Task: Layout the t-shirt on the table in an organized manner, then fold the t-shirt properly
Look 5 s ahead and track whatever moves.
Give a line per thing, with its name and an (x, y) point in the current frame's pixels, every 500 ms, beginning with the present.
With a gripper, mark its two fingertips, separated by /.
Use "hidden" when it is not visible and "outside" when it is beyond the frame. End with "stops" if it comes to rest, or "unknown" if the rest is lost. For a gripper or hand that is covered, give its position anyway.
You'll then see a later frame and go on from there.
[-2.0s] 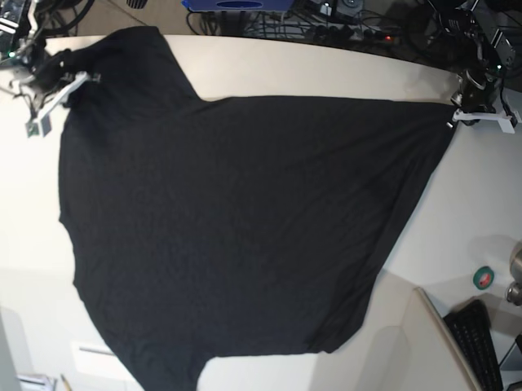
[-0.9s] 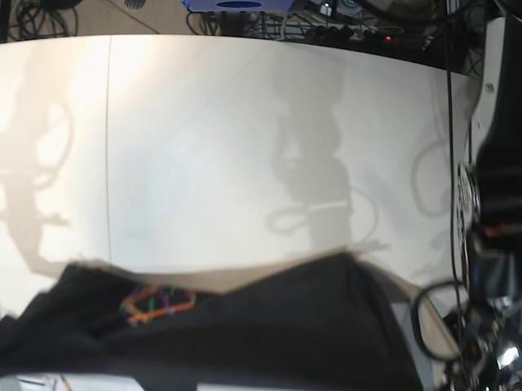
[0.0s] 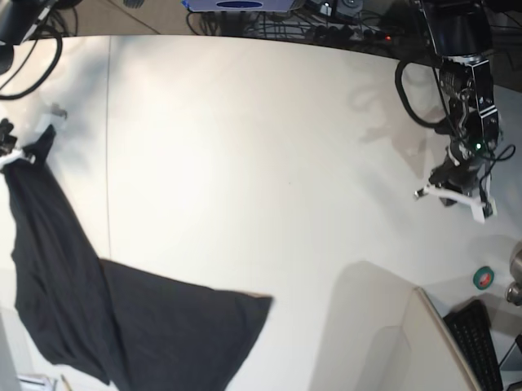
black t-shirt: (118, 311) (108, 308) (106, 306) (106, 306) (108, 305) (130, 268) (153, 232) (168, 226) (202, 226) (219, 226) (217, 226)
robot's left gripper: (443, 204)/(443, 204) (437, 187)/(436, 187) (478, 168)/(477, 168) (477, 155)/(477, 155) (478, 164)/(478, 164) (410, 207)/(410, 207) (262, 258)/(262, 258) (310, 248)/(309, 248) (371, 187)/(371, 187) (367, 174)/(367, 174) (376, 170)/(376, 170)
robot's right gripper: (6, 176)/(6, 175) (8, 164)/(8, 164) (46, 227)/(24, 223) (54, 274)/(54, 274) (71, 234)/(71, 234) (117, 177)/(117, 177) (155, 104)/(155, 104) (134, 136)/(134, 136) (141, 200)/(141, 200) (120, 222)/(120, 222) (60, 195)/(60, 195)

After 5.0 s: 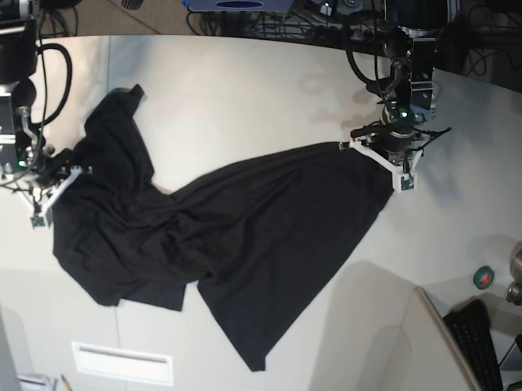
black t-shirt: (217, 226) (209, 222) (208, 223) (208, 223) (207, 223) (207, 223) (208, 222) (200, 219) (190, 261) (173, 327) (195, 280)
robot's left gripper: (376, 170)/(376, 170) (388, 178)/(388, 178) (432, 151)/(405, 172) (399, 180)/(372, 199) (382, 182)/(382, 182) (385, 180)/(385, 181) (385, 180)/(385, 180) (399, 196)/(398, 196) (378, 314)/(377, 315) outside (416, 263)/(415, 263)
robot's right gripper: (60, 195)/(60, 195) (47, 239)/(47, 239) (34, 212)/(28, 211) (30, 189)/(11, 182) (46, 173)/(23, 163) (65, 160)/(45, 154) (59, 153)/(58, 152) (41, 164)/(40, 164) (15, 292)/(14, 292) outside outside

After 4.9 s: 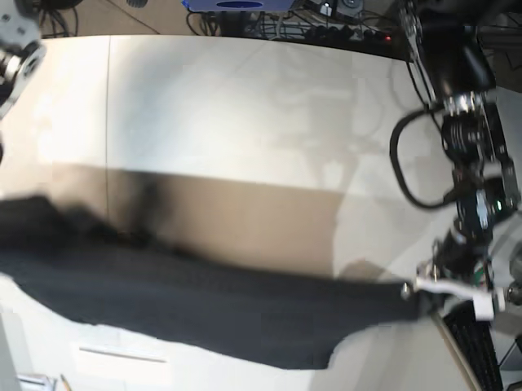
black t-shirt: (196, 297) (192, 210) (192, 209) (192, 209) (192, 207) (194, 200) (201, 196) (208, 196) (213, 212) (214, 217) (214, 217)
robot's left gripper: (423, 311)/(422, 312) (404, 183)/(403, 183) (406, 177)/(405, 178) (409, 178)/(408, 179) (409, 178)/(408, 179) (411, 164)/(410, 164) (431, 138)/(430, 139) (433, 178)/(433, 178) (430, 199)/(430, 200) (413, 216)/(412, 217) (412, 219)/(411, 220)
robot's right gripper: outside (47, 147)/(46, 147) (37, 160)/(9, 160) (30, 118)/(4, 114) (26, 114)/(24, 114) (3, 88)/(2, 88) (1, 78)/(1, 78) (4, 145)/(3, 145) (19, 193)/(18, 193) (35, 217)/(35, 217) (41, 221)/(41, 221)

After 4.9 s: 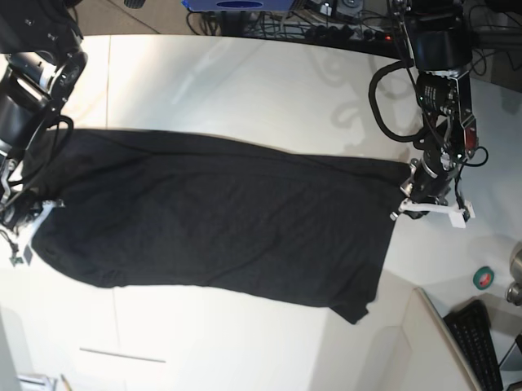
black t-shirt: (214, 217) (214, 219) (214, 220) (214, 220) (214, 220) (214, 220) (214, 219) (214, 219) (208, 226) (193, 256) (196, 254)
robot's left gripper: (411, 219)/(410, 219) (413, 231)/(412, 231) (410, 235)/(409, 236) (433, 207)/(399, 234) (415, 172)/(390, 202) (393, 183)/(392, 184) (397, 189)/(397, 190) (400, 183)/(399, 185) (399, 209)/(398, 210) (414, 319)/(413, 320) (407, 233)/(406, 234)
robot's right gripper: (41, 220)/(41, 220) (39, 232)/(38, 232) (37, 237)/(31, 237) (17, 206)/outside (17, 149)/outside (37, 149)/(25, 131) (38, 155)/(34, 146) (38, 148)/(37, 147) (26, 152)/(25, 151) outside outside

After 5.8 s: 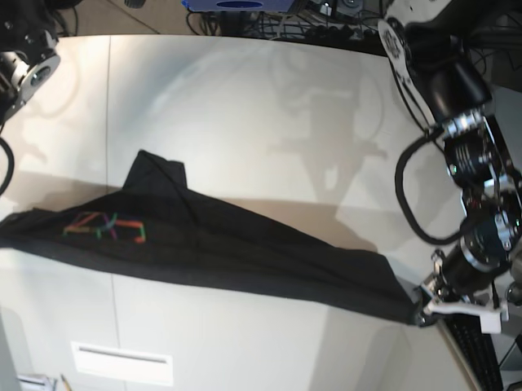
black t-shirt: (204, 246) (194, 311) (139, 387) (178, 271) (190, 226) (210, 192) (218, 174) (223, 163) stops
robot's left gripper: (420, 324)/(419, 325) outside outside (373, 264)/(372, 265) (396, 181)/(395, 181) (422, 145)/(421, 146) (440, 126)/(439, 126) (447, 113)/(430, 124) (490, 145)/(467, 170) (456, 172)/(456, 173) (457, 171)/(457, 172)
robot's right gripper: outside outside outside outside (7, 134)/(6, 133) (26, 88)/(25, 87) (33, 61)/(32, 60) (46, 72)/(24, 58) outside (46, 224)/(22, 210) (43, 214)/(42, 214)

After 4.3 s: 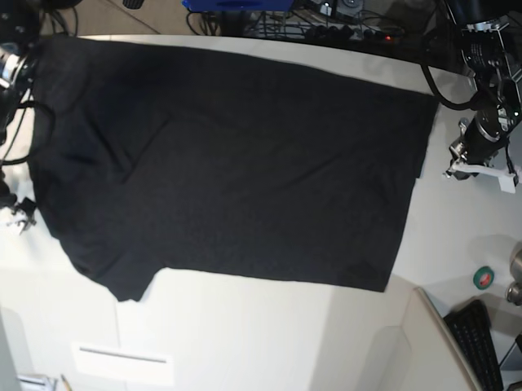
black t-shirt: (223, 163) (223, 163) (226, 163) (235, 161) (237, 161) (237, 161) (237, 161) (236, 163) (246, 160) stops
robot's left gripper: (457, 177)/(456, 177) (458, 170)/(458, 170) (458, 171)/(457, 171) (457, 170)/(456, 170) (453, 164)/(453, 164) (453, 163)/(453, 163) (453, 157)/(453, 157) (454, 161)/(454, 162) (454, 167)/(454, 167) stops
robot's right gripper: (25, 229)/(4, 212) (41, 213)/(29, 206) (59, 218)/(59, 218) (110, 160)/(109, 160) (68, 213)/(49, 204) (82, 205)/(69, 197) (81, 214)/(80, 214) (60, 267)/(60, 267) (136, 234)/(135, 234) (134, 242)/(115, 246) (148, 225)/(130, 226)

